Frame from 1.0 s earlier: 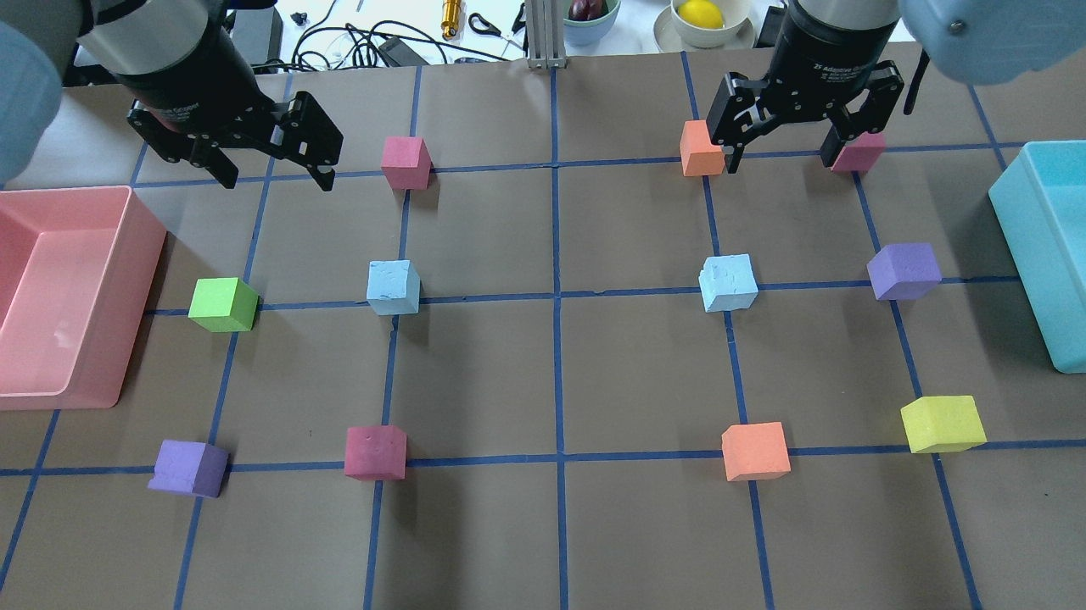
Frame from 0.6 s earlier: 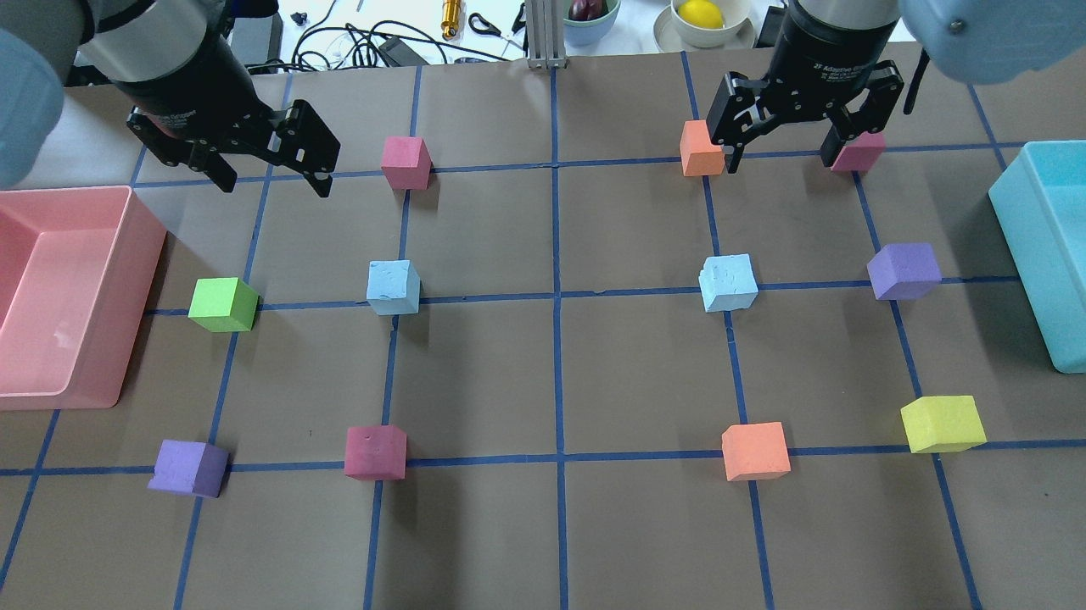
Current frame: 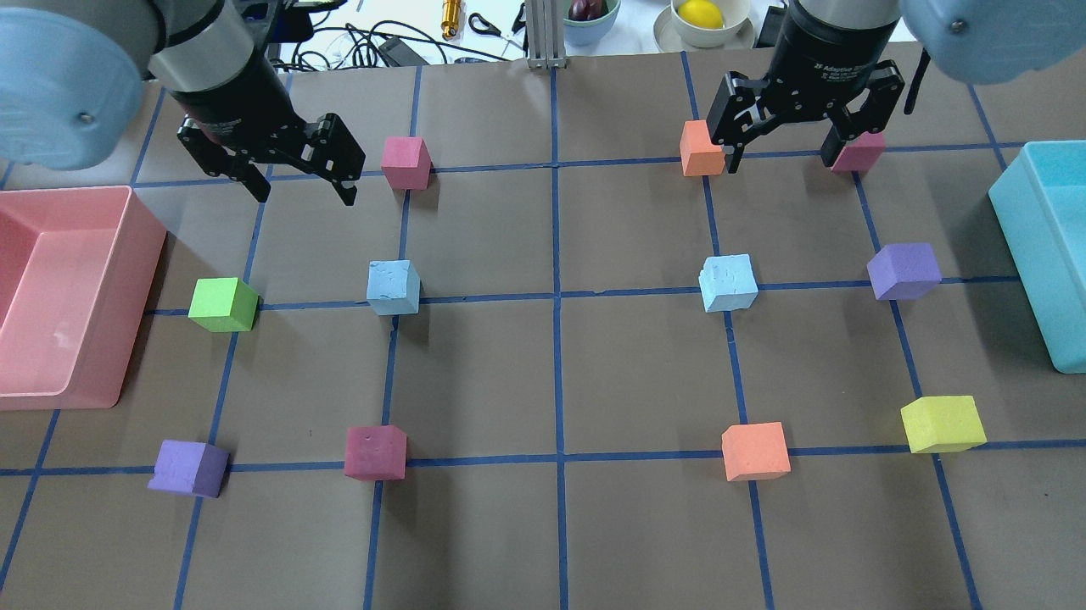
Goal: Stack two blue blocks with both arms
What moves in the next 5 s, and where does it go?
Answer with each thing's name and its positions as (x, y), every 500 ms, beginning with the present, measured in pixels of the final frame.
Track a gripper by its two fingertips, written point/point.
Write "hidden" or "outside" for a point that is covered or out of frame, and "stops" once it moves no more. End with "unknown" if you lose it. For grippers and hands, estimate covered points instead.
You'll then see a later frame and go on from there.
light blue block: (394, 286) (394, 286) (394, 286) (394, 286) (394, 286) (392, 279) (390, 260) (388, 239) (399, 231) (451, 244) (502, 258)
light blue block: (728, 283) (728, 283) (728, 283) (728, 283) (726, 282) (699, 269) (631, 273) (563, 285) (558, 293) stops
robot's left gripper: (271, 197)/(350, 199) (331, 216)/(396, 214) (355, 266)/(414, 262) (363, 291)/(421, 285) (369, 288)/(421, 283) (379, 280)/(412, 276) (373, 259)/(407, 255) (373, 233)/(404, 229) (380, 223)/(411, 219) (413, 221)/(446, 215) (493, 248)/(526, 240)
robot's right gripper: (734, 165)/(821, 159) (734, 166)/(821, 160) (729, 174)/(813, 169) (701, 220)/(765, 214) (702, 268)/(758, 262) (693, 267)/(727, 265) (596, 247)/(626, 248) (548, 279)/(579, 279) (540, 268)/(593, 268) (597, 207)/(665, 212) (685, 165)/(772, 166)

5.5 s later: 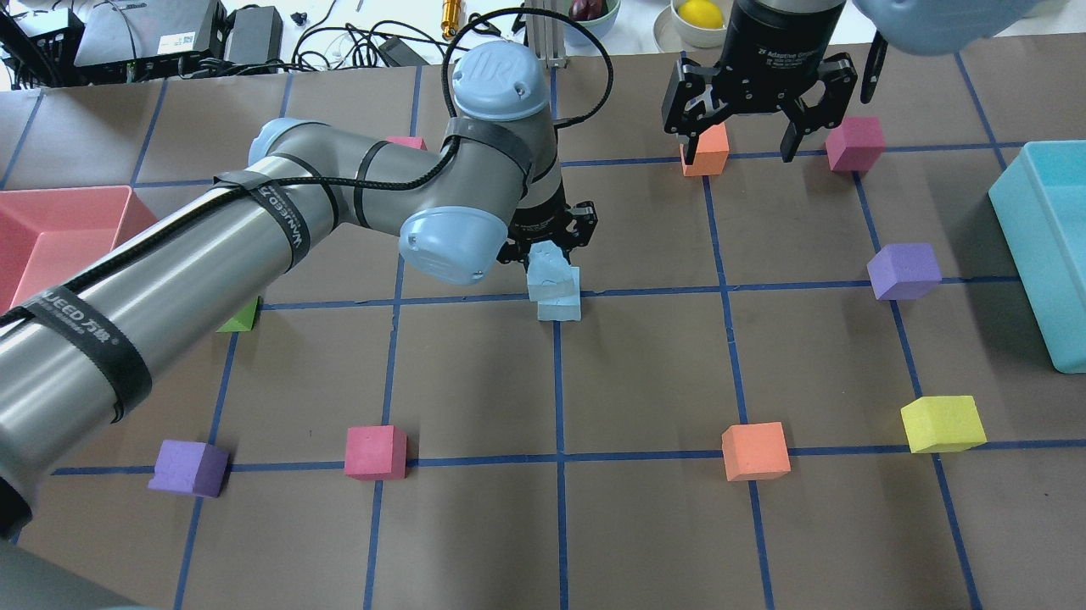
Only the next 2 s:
robot's left gripper: (531, 267)/(564, 259) (541, 272)/(573, 266) (529, 268)/(589, 257) (467, 226)/(535, 218) (323, 195)/(398, 189)
robot's right gripper: (692, 156)/(781, 155) (685, 126)/(772, 125) stops

